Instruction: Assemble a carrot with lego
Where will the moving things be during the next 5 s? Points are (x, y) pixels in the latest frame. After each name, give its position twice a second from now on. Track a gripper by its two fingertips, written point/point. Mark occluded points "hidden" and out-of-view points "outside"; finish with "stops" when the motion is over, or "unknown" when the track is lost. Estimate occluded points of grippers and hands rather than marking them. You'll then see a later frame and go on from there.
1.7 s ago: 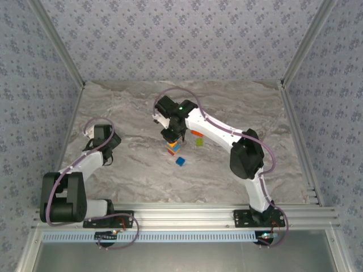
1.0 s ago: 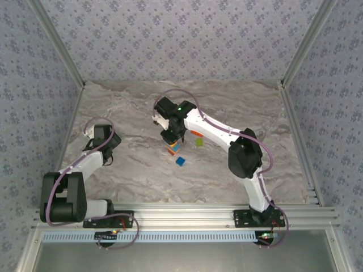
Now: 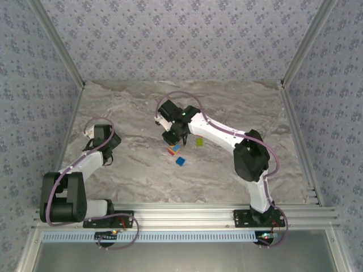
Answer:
robot's right gripper: (170, 141)/(173, 138) (170, 141)/(173, 138) (171, 141)/(174, 138) (171, 141)/(175, 138) (171, 141)/(175, 138) (172, 143)/(175, 140) (172, 143)/(176, 140) (173, 143)/(176, 140) (172, 144)/(177, 139) (170, 132)/(179, 125) (192, 135)/(203, 127)

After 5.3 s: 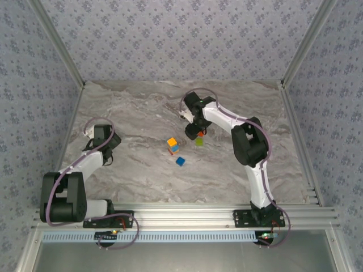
long bright orange lego brick: (197, 132) (198, 132) (198, 132) (199, 132) (197, 128) (190, 123) (179, 131) (181, 130) (183, 130) stops
robot's left gripper: (99, 148)/(112, 137) (100, 148)/(112, 137) (100, 148)/(113, 137) (100, 148)/(113, 137) (106, 145)/(119, 136) (122, 146)/(136, 141) (150, 148)/(163, 149) (156, 153)/(169, 156) (160, 154)/(172, 157) (164, 151)/(177, 155) (164, 148)/(177, 152)
robot's right gripper: (193, 136)/(202, 127) (194, 137)/(202, 129) (194, 136)/(200, 129) (195, 134)/(199, 130) (196, 128)/(200, 125) (183, 122)/(187, 119) (175, 128)/(180, 125) (180, 126)/(184, 123) (181, 126)/(185, 124) (182, 128)/(186, 126) (184, 128)/(188, 126)

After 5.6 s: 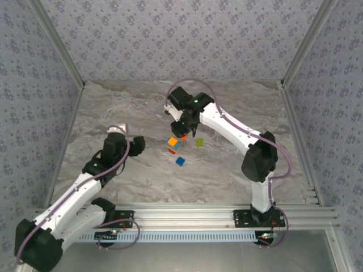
long bright orange lego brick: (182, 135) (175, 139) stops
robot's left gripper: (125, 140)/(141, 138) (118, 149)/(133, 144) stops
robot's right gripper: (178, 133)/(182, 130) (171, 139)/(174, 135) (170, 141)/(174, 137) stops

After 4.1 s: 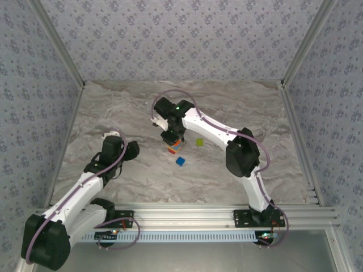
robot's right gripper: (170, 142)/(174, 139) (170, 143)/(174, 139) (170, 142)/(174, 138) (173, 149)/(179, 142) (170, 148)/(179, 139) (183, 144)/(192, 134) (186, 170)/(194, 158) (180, 170)/(188, 159) (177, 166)/(184, 158) (177, 167)/(185, 157) (177, 164)/(185, 154)

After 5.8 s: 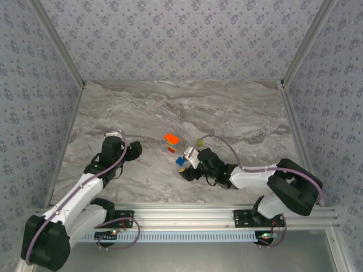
small dark blue lego brick: (180, 162) (180, 162) (180, 162) (180, 162) (181, 162) (182, 162) (183, 161) (181, 149) (180, 141) (183, 140) (188, 141)
robot's left gripper: (123, 148)/(137, 145) (122, 145)/(137, 141) (123, 145)/(138, 141) (123, 145)/(138, 141) (121, 144)/(136, 140) (120, 145)/(135, 140) (120, 146)/(135, 142) (127, 130)/(138, 128) (147, 124)/(153, 125) (152, 126)/(163, 129) (152, 121)/(162, 122)
robot's right gripper: (181, 169)/(190, 157) (180, 174)/(190, 160) (178, 173)/(187, 161) (177, 166)/(183, 158) (177, 164)/(182, 157) (177, 162)/(180, 158) (182, 165)/(185, 160) (179, 152)/(183, 146) (179, 143)/(183, 138) (179, 139)/(183, 134) (186, 142)/(190, 138)

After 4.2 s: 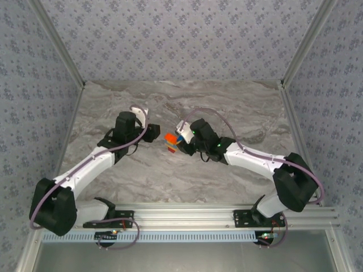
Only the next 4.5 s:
small dark blue lego brick: (180, 139) (185, 141) (188, 145) (178, 155) (173, 153) (176, 148) (180, 149) (191, 144) (202, 137) (205, 135)
robot's left gripper: (152, 126)/(159, 127) (147, 126)/(158, 128) (156, 113)/(165, 115) (157, 114)/(166, 115) (152, 112)/(161, 113) (151, 114)/(161, 115) (151, 114)/(160, 115) (143, 123)/(155, 125) (157, 139)/(166, 149) (162, 133)/(173, 145)
robot's right gripper: (178, 143)/(183, 138) (181, 137)/(185, 132) (186, 149)/(190, 145) (176, 161)/(180, 156) (170, 156)/(174, 152) (174, 152)/(178, 148) (176, 150)/(180, 146) (189, 148)/(193, 144) (200, 141)/(205, 137) (202, 139)/(207, 135)

